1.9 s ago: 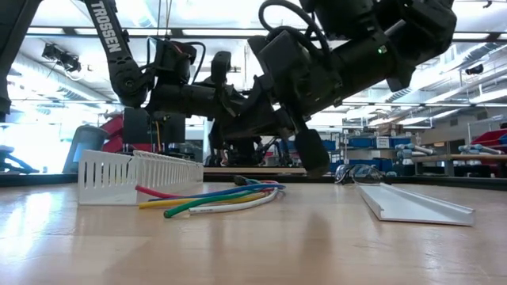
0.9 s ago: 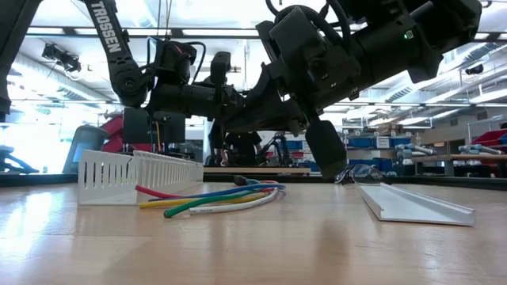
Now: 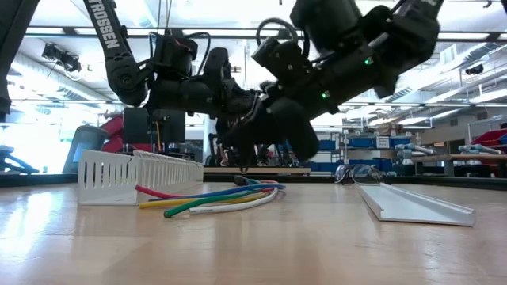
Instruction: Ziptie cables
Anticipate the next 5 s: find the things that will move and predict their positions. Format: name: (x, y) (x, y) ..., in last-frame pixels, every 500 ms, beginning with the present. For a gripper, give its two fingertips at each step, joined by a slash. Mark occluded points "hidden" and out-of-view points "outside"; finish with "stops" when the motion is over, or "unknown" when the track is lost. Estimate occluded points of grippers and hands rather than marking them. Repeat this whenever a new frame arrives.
black zip tie: (246, 150) (246, 148) (246, 146) (247, 146) (248, 149) (238, 168) (231, 175) (232, 170) (236, 165) (240, 160) (242, 156)
robot's left gripper: (270, 105)/(270, 105) (261, 115)/(261, 115) (264, 101)/(264, 101) (266, 94)/(266, 94) (265, 104)/(265, 104) (262, 124)/(262, 124) (262, 123)/(262, 123) (262, 121)/(262, 121) (264, 118)/(264, 118) (271, 107)/(271, 107) (266, 112)/(266, 112)
robot's right gripper: (222, 142)/(222, 142) (238, 139)/(238, 139) (223, 127)/(223, 127) (219, 156)/(219, 156) (225, 168)/(224, 169) (227, 171)/(225, 172) (219, 175)/(217, 169) (236, 164)/(233, 155) (239, 168)/(235, 159) (234, 172)/(228, 164) (228, 166)/(226, 163)

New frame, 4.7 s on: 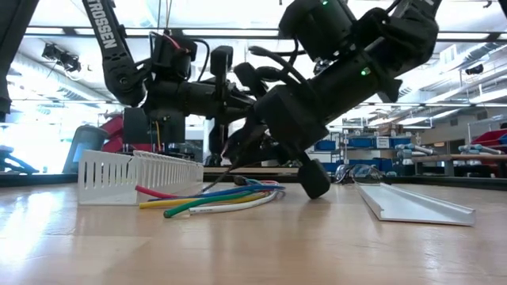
black zip tie: (242, 157) (242, 155) hidden (218, 146) (235, 145) (259, 127) (261, 112) stops
robot's left gripper: (269, 110)/(269, 109) (266, 112)/(266, 112) (265, 114)/(265, 114) (265, 116)/(265, 116) (267, 101)/(267, 101) (262, 79)/(262, 79) stops
robot's right gripper: (230, 170)/(225, 160) (223, 162)/(222, 162) (212, 151)/(212, 150) (211, 149)/(211, 149) (226, 139)/(226, 139) (250, 95)/(250, 95) (262, 87)/(262, 87) (261, 85)/(261, 85) (255, 87)/(255, 87) (255, 85)/(255, 85) (255, 80)/(255, 80)

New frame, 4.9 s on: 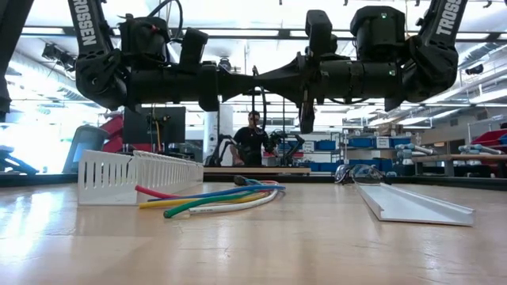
black zip tie: (259, 112) (259, 112) (259, 112) (259, 114) (259, 115) (254, 114) (247, 113) (249, 116) stops
robot's left gripper: (262, 81)/(262, 81) (261, 81)/(261, 81) (261, 81)/(261, 81) (262, 84)/(262, 84) (263, 91)/(263, 91) (265, 88)/(265, 88) (256, 88)/(256, 88) (259, 99)/(259, 99) (259, 101)/(259, 101) (259, 101)/(259, 101) (258, 108)/(258, 108)
robot's right gripper: (255, 80)/(255, 80) (255, 82)/(255, 82) (255, 82)/(255, 82) (255, 80)/(255, 80) (255, 82)/(255, 82) (255, 73)/(254, 79) (265, 72)/(261, 87) (255, 80)/(253, 92) (247, 81)/(246, 91) (247, 91)/(247, 91) (253, 95)/(252, 101)

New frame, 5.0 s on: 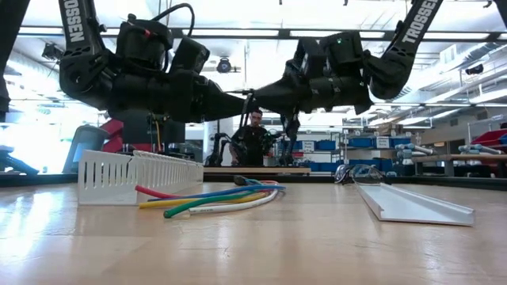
black zip tie: (245, 116) (219, 111) (214, 118) (199, 115) (189, 112) (186, 114) (188, 117) (199, 116) (217, 113) (237, 122) (253, 130)
bundle of multicoloured cables: (226, 196) (226, 196) (226, 196) (226, 196) (226, 196) (226, 196) (228, 195) (244, 192) (262, 186) (258, 185) (255, 185)
robot's left gripper: (258, 108)/(258, 108) (229, 100)/(229, 100) (228, 107)/(228, 107) (206, 106)/(206, 106) (200, 109)/(200, 109) (198, 111)/(198, 111) (198, 111)/(198, 111) (214, 111)/(214, 111) (230, 107)/(230, 107) (248, 109)/(248, 109) (265, 115)/(265, 115)
robot's right gripper: (253, 95)/(252, 101) (259, 109)/(258, 122) (266, 159)/(270, 162) (259, 144)/(263, 145) (257, 148)/(263, 150) (249, 170)/(264, 173) (263, 203)/(273, 202) (269, 172)/(269, 172) (291, 128)/(291, 128) (277, 127)/(277, 127) (263, 143)/(263, 144)

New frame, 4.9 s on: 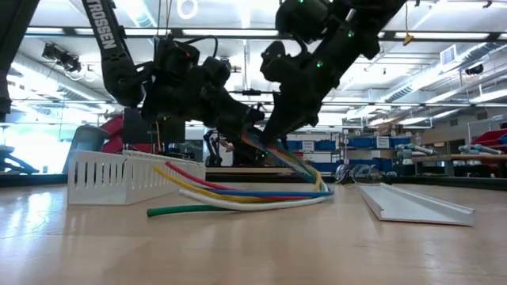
black zip tie: (253, 128) (252, 136) (251, 143) (250, 150) (258, 157) (264, 162) (263, 160) (262, 158) (262, 158) (254, 175) (252, 179)
bundle of multicoloured cables: (255, 184) (255, 185) (254, 185) (253, 185) (253, 186) (253, 186) (250, 185) (246, 184) (244, 184) (244, 189) (244, 191)
robot's left gripper: (264, 116)/(264, 116) (266, 121)/(264, 115) (262, 132)/(260, 126) (249, 127)/(246, 123) (241, 128)/(236, 122) (225, 119)/(219, 111) (217, 127)/(214, 121) (229, 120)/(226, 114) (228, 121)/(226, 116) (219, 138)/(219, 137) (217, 141)/(216, 140)
robot's right gripper: (262, 142)/(262, 142) (260, 140)/(260, 140) (258, 139)/(258, 139) (258, 139)/(258, 139) (262, 142)/(262, 142) (271, 149)/(271, 149) (258, 139)/(258, 139) (258, 139)/(258, 139) (255, 136)/(255, 136) (267, 147)/(269, 148) (272, 157)/(280, 161)

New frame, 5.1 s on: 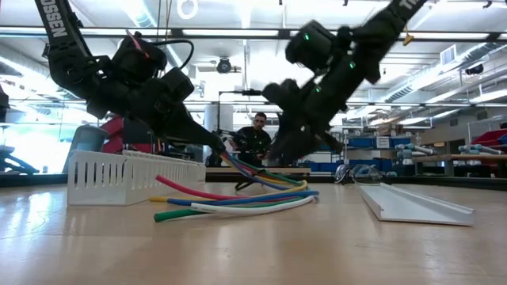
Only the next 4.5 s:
black zip tie: (252, 179) (256, 178) (273, 182) (279, 178) (281, 171) (273, 169) (273, 173) (265, 159) stops
bundle of multicoloured cables: (244, 191) (244, 191) (244, 192) (246, 186) (249, 177) (244, 177) (240, 181) (234, 178) stops
white slotted cable duct: (133, 177) (133, 177) (133, 177) (133, 177) (133, 177) (133, 177) (134, 177) (140, 178) stops
robot's left gripper: (217, 142)/(216, 141) (218, 141)/(217, 140) (217, 145)/(216, 145) (214, 139)/(214, 138) (199, 123)/(199, 123) (193, 124)/(193, 123) (196, 121)/(196, 114) (218, 118)/(220, 104) (240, 130)/(243, 115) (249, 132)/(253, 119)
robot's right gripper: (271, 160)/(279, 165) (259, 172)/(266, 179) (261, 183)/(262, 184) (289, 171)/(289, 171) (295, 173)/(296, 173) (296, 173)/(296, 173) (291, 169)/(291, 170) (265, 139)/(265, 139) (262, 135)/(262, 135) (265, 138)/(265, 138)

